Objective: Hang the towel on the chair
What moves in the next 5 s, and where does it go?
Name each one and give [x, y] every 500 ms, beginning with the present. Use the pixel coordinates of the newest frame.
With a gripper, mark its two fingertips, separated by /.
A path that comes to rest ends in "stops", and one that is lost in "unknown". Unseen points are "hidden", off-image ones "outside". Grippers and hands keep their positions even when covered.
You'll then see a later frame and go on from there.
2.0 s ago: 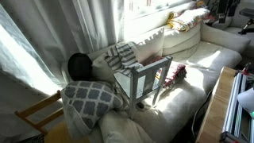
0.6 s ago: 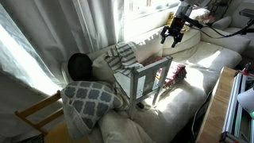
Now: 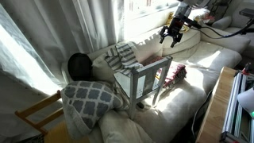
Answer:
gripper: [171, 48]/[161, 44] [162, 57]/[153, 52] [155, 64]/[147, 58] [154, 63]/[146, 56] [151, 67]/[144, 60] [148, 71]/[141, 65] [147, 71]/[140, 64] [143, 68]/[138, 61] [144, 70]/[140, 64] [141, 72]/[138, 66] [137, 67]/[136, 65]

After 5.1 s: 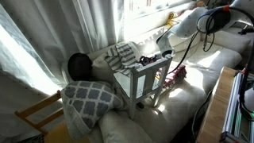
grey and white striped towel: [123, 58] [124, 58] [125, 58] [128, 55] [129, 53] [132, 47] [144, 48] [151, 53] [156, 56] [158, 58] [160, 61]
gripper: [137, 65]/[136, 64] [136, 56]/[136, 56] [136, 48]/[136, 47] [136, 39]/[136, 39] [136, 35]/[136, 35] [133, 25]/[132, 25] [140, 19]/[140, 19] [151, 27]/[151, 27] [158, 36]/[158, 35] [160, 37]/[160, 37] [170, 46]/[170, 46]

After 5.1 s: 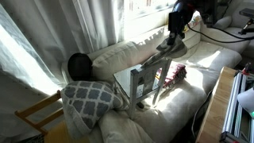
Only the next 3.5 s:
grey and white striped towel: [161, 62] [164, 60] [167, 63] [167, 65] [157, 72] [154, 75] stops
gripper: [171, 47]/[171, 46] [177, 46]/[177, 45] [187, 51]/[186, 51] [188, 57]/[185, 50] [185, 67]/[180, 61] [165, 57]/[160, 54] [167, 39]/[163, 39] [166, 32]/[161, 32]

